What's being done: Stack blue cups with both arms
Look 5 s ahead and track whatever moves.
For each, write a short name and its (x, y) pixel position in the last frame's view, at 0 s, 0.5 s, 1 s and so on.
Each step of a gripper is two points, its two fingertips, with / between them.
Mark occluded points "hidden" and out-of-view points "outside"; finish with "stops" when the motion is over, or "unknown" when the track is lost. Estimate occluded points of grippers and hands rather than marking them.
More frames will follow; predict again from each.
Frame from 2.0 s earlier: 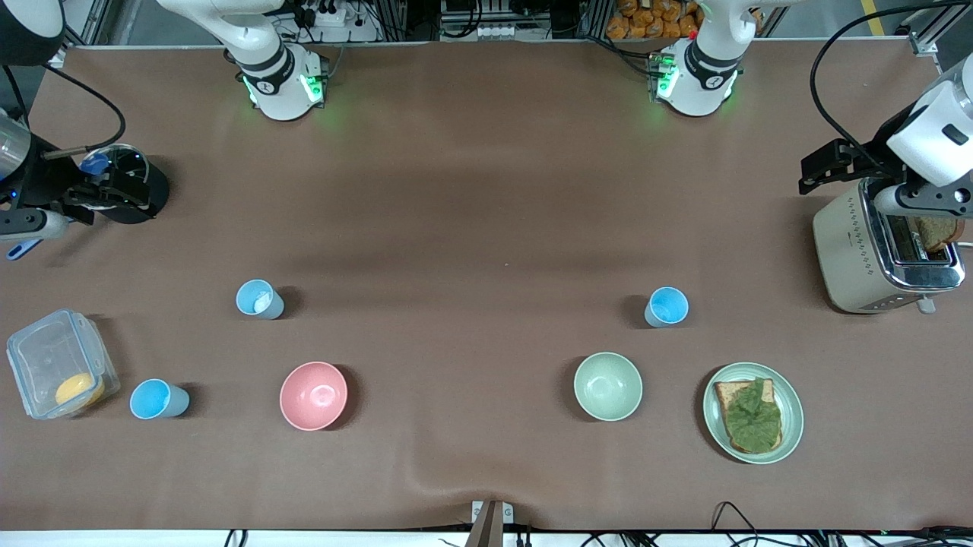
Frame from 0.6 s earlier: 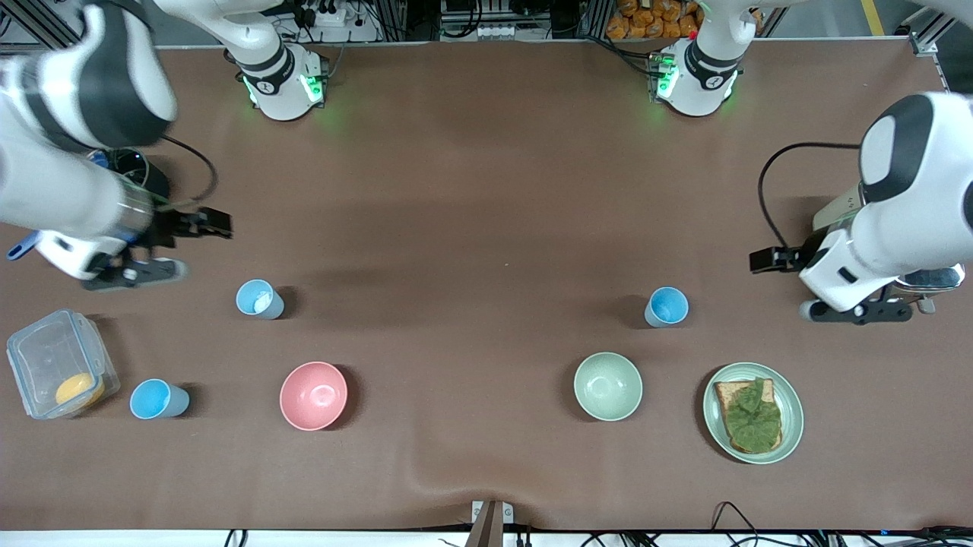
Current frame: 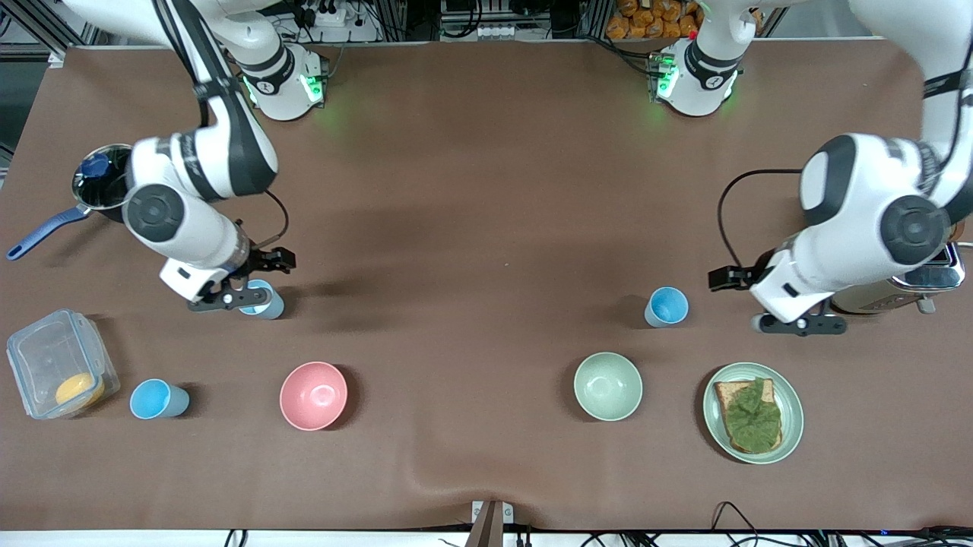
pale blue cup: (260, 299) (260, 299) (260, 300) (256, 311) hidden hidden hidden hidden hidden hidden (476, 248)
bright blue cup: (666, 307) (666, 307) (666, 307) (666, 307) (666, 307) (666, 307) (665, 310) (665, 311) (671, 315) (680, 324) (687, 332)
robot's left gripper: (714, 288)/(762, 289) (692, 288)/(736, 289) (664, 303)/(705, 304) (660, 308)/(700, 308) (657, 310)/(697, 310) (667, 313)/(684, 313) (675, 313)/(677, 313) (675, 313)/(677, 313) (681, 318)/(682, 318) (698, 328)/(700, 328) (709, 336)/(710, 336)
robot's right gripper: (239, 274)/(284, 269) (254, 294)/(296, 289) (263, 301)/(289, 298) (268, 304)/(269, 303) (279, 297)/(281, 297) (392, 258)/(393, 258) (463, 248)/(464, 248) (485, 253)/(486, 253) (477, 251)/(499, 258) (419, 258)/(463, 268) (297, 276)/(347, 279)

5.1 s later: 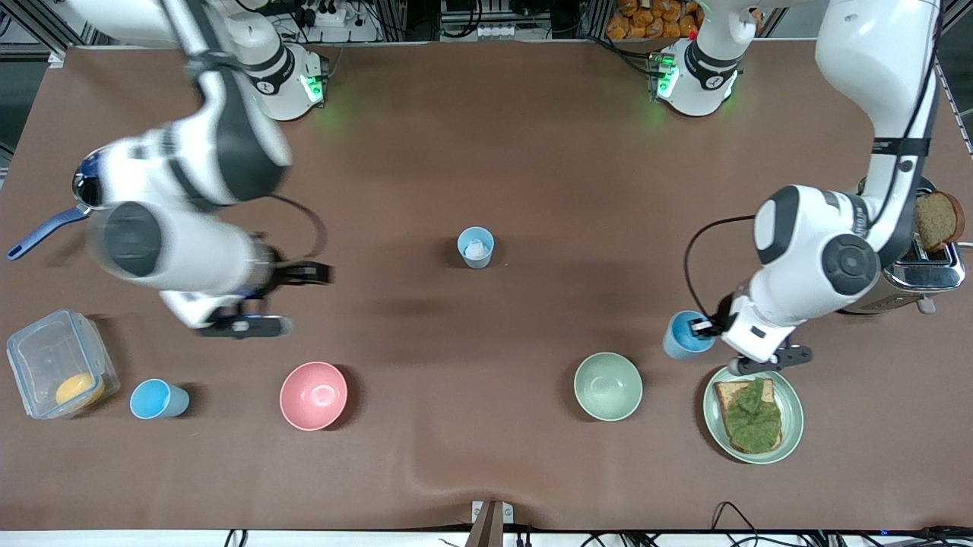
bright blue cup: (689, 334) (595, 297) (497, 242) (489, 243) (482, 244) (476, 244) stops
robot's left gripper: (697, 336)/(698, 335) (603, 298)/(605, 297) (511, 239)/(513, 238) (494, 235)/(495, 235) (486, 231)/(488, 231) (482, 237)/(496, 235) (477, 258)/(520, 250) (627, 284)/(677, 274) (700, 295)/(753, 288) (778, 288)/(836, 285) (827, 251)/(887, 245)
robot's right gripper: (269, 279)/(319, 278) (153, 240)/(209, 231) (148, 225)/(202, 218) (121, 207)/(179, 202) (114, 211)/(173, 205) (120, 211)/(180, 204) stops

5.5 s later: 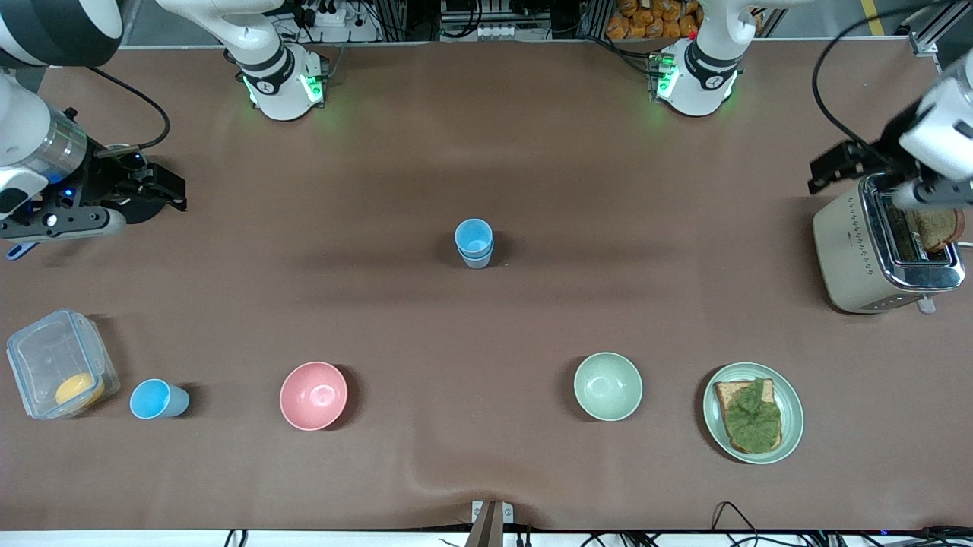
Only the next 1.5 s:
robot's left gripper: (811, 190)/(873, 188) (812, 176)/(874, 178) (837, 168)/(901, 173) (839, 165)/(903, 170)

